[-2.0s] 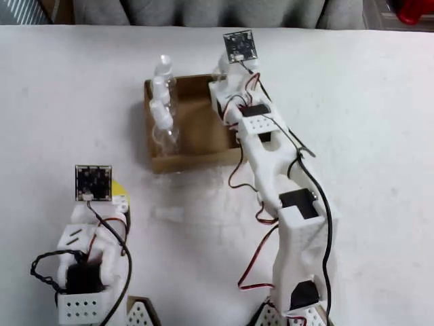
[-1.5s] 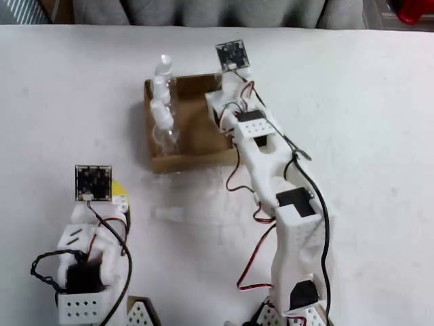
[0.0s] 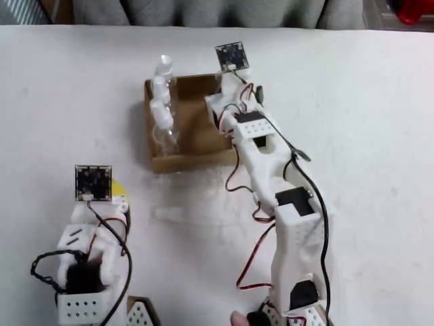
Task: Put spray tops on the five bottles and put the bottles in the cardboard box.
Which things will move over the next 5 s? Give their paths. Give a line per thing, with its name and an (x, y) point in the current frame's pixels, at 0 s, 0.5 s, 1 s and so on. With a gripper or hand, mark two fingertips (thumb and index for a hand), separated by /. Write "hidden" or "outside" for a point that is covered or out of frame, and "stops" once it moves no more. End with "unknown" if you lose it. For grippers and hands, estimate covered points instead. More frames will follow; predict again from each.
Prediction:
clear spray bottle: (229, 86) (229, 86) (232, 85) (235, 83) (233, 83) (231, 83) (235, 81) (236, 81) (230, 82) (230, 79) (229, 77)
right gripper: (214, 98)/(260, 87) (214, 98)/(260, 88) (216, 96)/(262, 88) (216, 95)/(262, 83) (214, 95)/(260, 84) (213, 96)/(259, 85) (212, 90)/(260, 79) (213, 87)/(260, 78) (214, 95)/(259, 81) stops
human hand: (235, 314)/(275, 325) (239, 312)/(273, 316) (243, 313)/(280, 319) (235, 311)/(282, 317) (234, 314)/(278, 317) (232, 316)/(274, 317) (235, 323)/(273, 319) (233, 325)/(271, 320) outside outside outside

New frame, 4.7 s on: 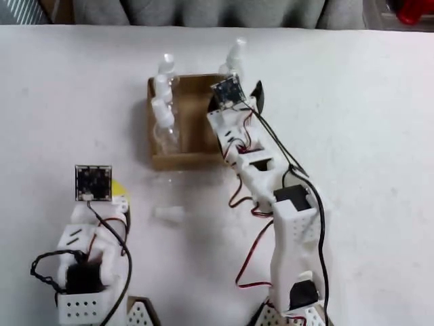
left gripper: (100, 181)/(108, 179) (100, 181)/(108, 179) (100, 181)/(108, 179) (100, 181)/(108, 179) (99, 180)/(107, 178) (97, 168)/(106, 167) (100, 134)/(108, 132) (110, 119)/(117, 115) (115, 111)/(123, 107) (120, 108)/(127, 105) (124, 107)/(131, 104)

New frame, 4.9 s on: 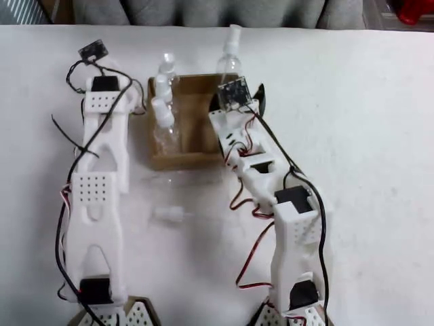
cardboard box: (197, 121) (197, 121) (198, 121) (200, 121) (203, 122) stops
clear spray bottle: (229, 73) (229, 73) (230, 73) (231, 73) (235, 73) (235, 73) (236, 73) (236, 73) (236, 73) (236, 77) (235, 96)
clear spray bottle: (165, 127) (165, 127) (167, 127) (169, 127) (173, 127) stops
clear spray bottle: (165, 103) (165, 103) (167, 103) (169, 103) (173, 103) stops
clear spray bottle: (169, 81) (169, 81) (170, 81) (172, 81) (176, 81) stops
left gripper: (123, 107)/(131, 104) (126, 107)/(134, 103) (129, 106)/(136, 103) (132, 106)/(139, 102) (136, 105)/(144, 102) stops
right gripper: (216, 94)/(262, 84) (216, 94)/(262, 84) (216, 94)/(264, 84) (218, 94)/(265, 84) (220, 94)/(268, 84) (220, 94)/(267, 84) (222, 93)/(239, 90) (222, 93)/(237, 90) (222, 93)/(237, 90) (222, 94)/(241, 89) (221, 96)/(260, 87)

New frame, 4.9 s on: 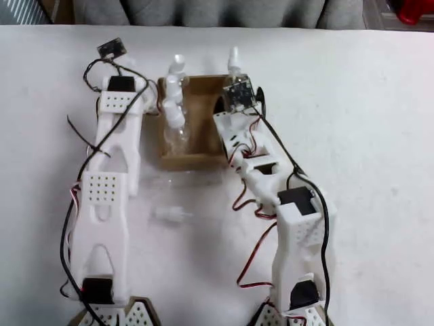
right gripper: (221, 96)/(260, 87) (221, 96)/(260, 87) (223, 99)/(262, 90) (224, 96)/(264, 87) (226, 95)/(269, 85) (230, 94)/(269, 87) (235, 117)/(271, 108) (233, 133)/(268, 124) (230, 137)/(263, 129) (230, 139)/(261, 131) (229, 140)/(257, 132)

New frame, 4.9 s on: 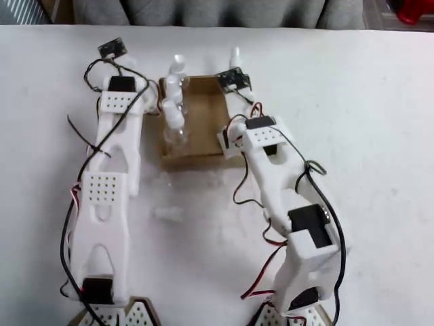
cardboard box: (207, 122) (207, 122) (207, 120) (207, 120) (207, 120) (207, 120) (207, 122) (210, 127) (211, 130) stops
clear spray bottle: (235, 96) (235, 96) (235, 94) (235, 94) (235, 94) (235, 94) (235, 97) (239, 103) (242, 106) stops
clear spray bottle: (178, 81) (178, 81) (178, 81) (178, 80) (178, 80) (178, 80) (179, 81) (186, 83) (192, 85) stops
right gripper: (229, 141)/(258, 133) (227, 137)/(255, 129) (228, 136)/(253, 129) (230, 134)/(253, 127) (237, 129)/(260, 124) (246, 132)/(267, 128) (246, 139)/(265, 134) (248, 146)/(265, 141) (250, 150)/(266, 145) (244, 143)/(260, 138) (235, 135)/(251, 129)

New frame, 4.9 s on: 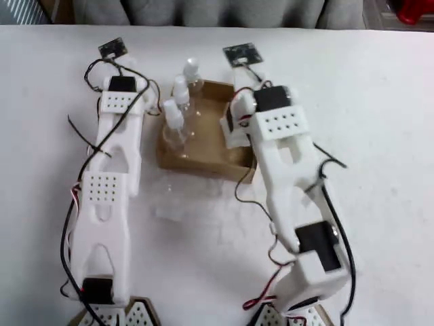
right gripper: (236, 134)/(252, 129) (233, 136)/(248, 131) (232, 137)/(246, 133) (231, 136)/(246, 131) (235, 139)/(250, 134) (237, 145)/(250, 140) (236, 143)/(249, 138) (237, 145)/(251, 141) (241, 140)/(255, 136) (257, 117)/(271, 115) (274, 96)/(288, 97)

